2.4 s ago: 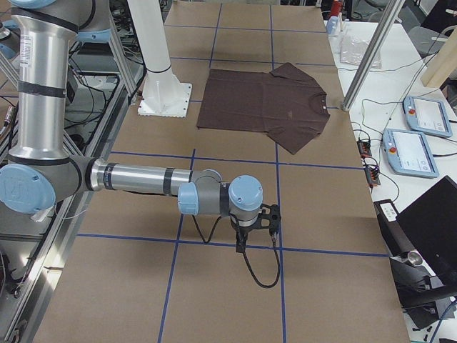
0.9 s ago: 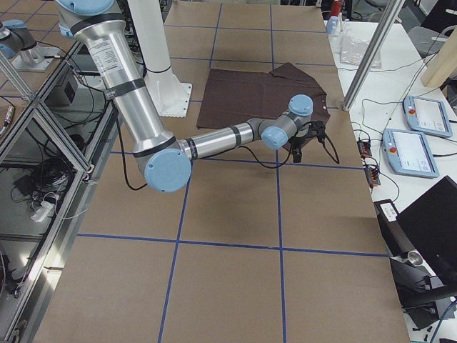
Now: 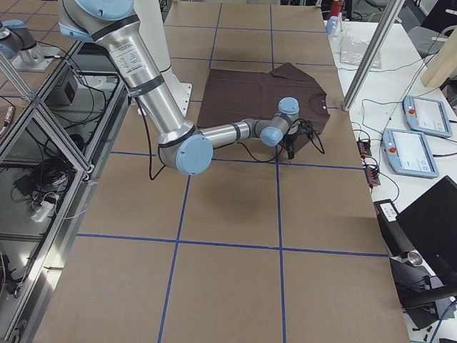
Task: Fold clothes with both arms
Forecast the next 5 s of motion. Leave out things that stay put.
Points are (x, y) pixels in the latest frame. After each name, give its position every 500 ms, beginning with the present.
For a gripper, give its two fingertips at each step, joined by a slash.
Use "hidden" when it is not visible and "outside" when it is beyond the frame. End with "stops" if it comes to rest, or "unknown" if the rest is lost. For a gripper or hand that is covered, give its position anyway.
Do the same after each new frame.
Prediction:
robot's left gripper: outside outside outside outside outside outside outside (284, 14)/(284, 20) (282, 39)/(285, 45) (286, 54)/(289, 61) (286, 59)/(289, 66)
robot's right gripper: (288, 144)/(290, 158) (289, 146)/(290, 158) (290, 147)/(291, 153) (294, 142)/(294, 142) (298, 115)/(298, 115) (294, 104)/(294, 104) (292, 99)/(295, 106) (287, 94)/(289, 108) (280, 101)/(281, 115) stops

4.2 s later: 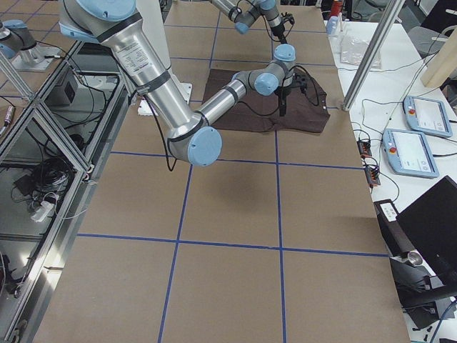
robot's left gripper: (284, 45)/(287, 52) (287, 57)/(290, 64) (286, 60)/(289, 67) (286, 63)/(288, 67) (288, 65)/(288, 66) (295, 67)/(295, 67) (299, 77)/(299, 77) (294, 82)/(296, 86) (284, 76)/(286, 83) (264, 59)/(265, 65) (257, 55)/(258, 60)
robot's right gripper: (280, 102)/(281, 116) (280, 101)/(281, 115) (280, 101)/(281, 115) (280, 100)/(282, 114) (280, 100)/(282, 114) (280, 100)/(281, 115) (280, 101)/(281, 115) (280, 102)/(281, 116) (274, 101)/(274, 115) (241, 104)/(238, 117) (211, 110)/(206, 123)

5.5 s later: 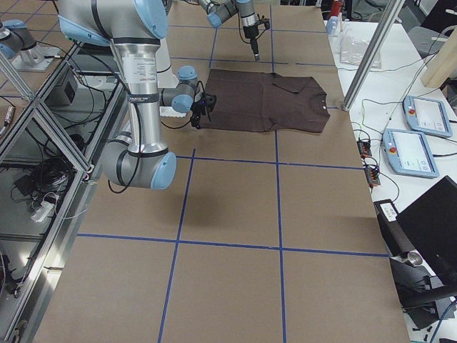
robot's left gripper: (256, 56)/(257, 61) (256, 56)/(257, 61) (256, 56)/(257, 61) (256, 56)/(257, 61) (256, 56)/(257, 62) (256, 56)/(257, 61) (256, 56)/(257, 61) (256, 56)/(257, 61) (244, 60)/(245, 65) (219, 62)/(223, 68) (212, 67)/(216, 73)
robot's right gripper: (204, 116)/(199, 128) (202, 116)/(197, 128) (201, 120)/(198, 127) (200, 122)/(198, 126) (200, 117)/(195, 129) (200, 119)/(195, 131) (200, 123)/(197, 130) (199, 125)/(199, 125) (203, 119)/(203, 119) stops

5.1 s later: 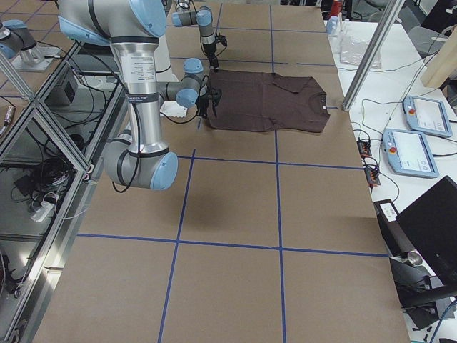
dark brown T-shirt: (264, 102) (264, 102) (264, 102) (265, 102) (265, 101) (265, 101) (255, 99) (252, 100) (250, 101) (258, 102) (267, 102)
robot's left gripper: (212, 66)/(216, 73) (212, 65)/(216, 72) (212, 66)/(215, 72) (213, 69)/(214, 71) (213, 70)/(213, 70) (211, 66)/(211, 66) (200, 63)/(200, 63) (193, 58)/(193, 59) (203, 55)/(203, 55) (234, 49)/(234, 49) (258, 52)/(258, 52)
robot's right gripper: (205, 117)/(205, 117) (205, 116)/(205, 117) (205, 116)/(205, 116) (206, 116)/(206, 116) (206, 116)/(206, 116) (206, 115)/(206, 115) (193, 112)/(193, 113) (180, 109)/(180, 110) (199, 101)/(199, 101) (241, 96)/(241, 96) (273, 105)/(273, 105)

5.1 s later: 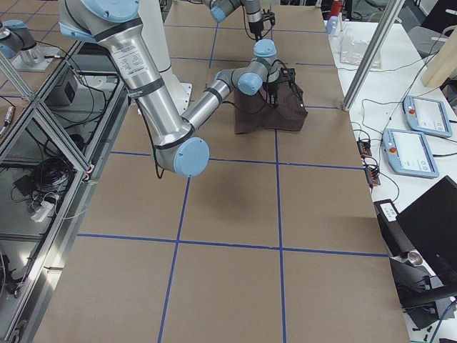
robot's left gripper: (264, 52)/(264, 52) (275, 55)/(275, 55) (280, 59)/(280, 59) (283, 61)/(283, 61) (285, 63)/(285, 63) (286, 64)/(286, 64) (285, 60)/(287, 66) (285, 56)/(287, 64) stops
robot's right gripper: (277, 105)/(277, 106) (291, 112)/(291, 112) (299, 111)/(299, 111) (304, 115)/(304, 116) (305, 116)/(305, 116) (304, 115)/(304, 116) (298, 112)/(298, 122) (270, 116)/(269, 131) (251, 120)/(250, 134) (251, 123)/(249, 136) (250, 127)/(250, 136)

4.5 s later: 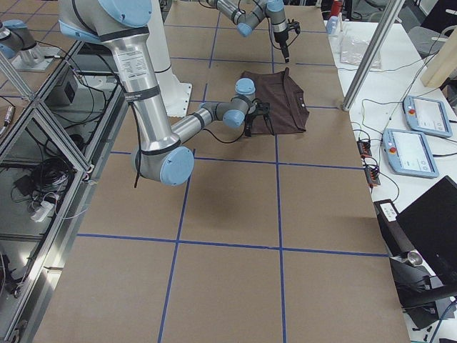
dark brown T-shirt: (275, 103) (275, 103) (273, 104) (254, 114) (235, 124) (227, 127) stops
robot's left gripper: (284, 55)/(287, 63) (283, 54)/(286, 62) (283, 54)/(286, 62) (284, 54)/(287, 61) (284, 53)/(287, 60) (278, 54)/(282, 61) (235, 73)/(240, 80) (216, 85)/(222, 92) (217, 87)/(222, 93) (221, 90)/(222, 91) (229, 88)/(229, 88)
robot's right gripper: (251, 122)/(249, 136) (250, 127)/(249, 136) (250, 131)/(250, 131) (228, 138)/(228, 138) (186, 140)/(185, 140) (176, 130)/(175, 137) (200, 112)/(198, 128) (211, 106)/(209, 123) stops

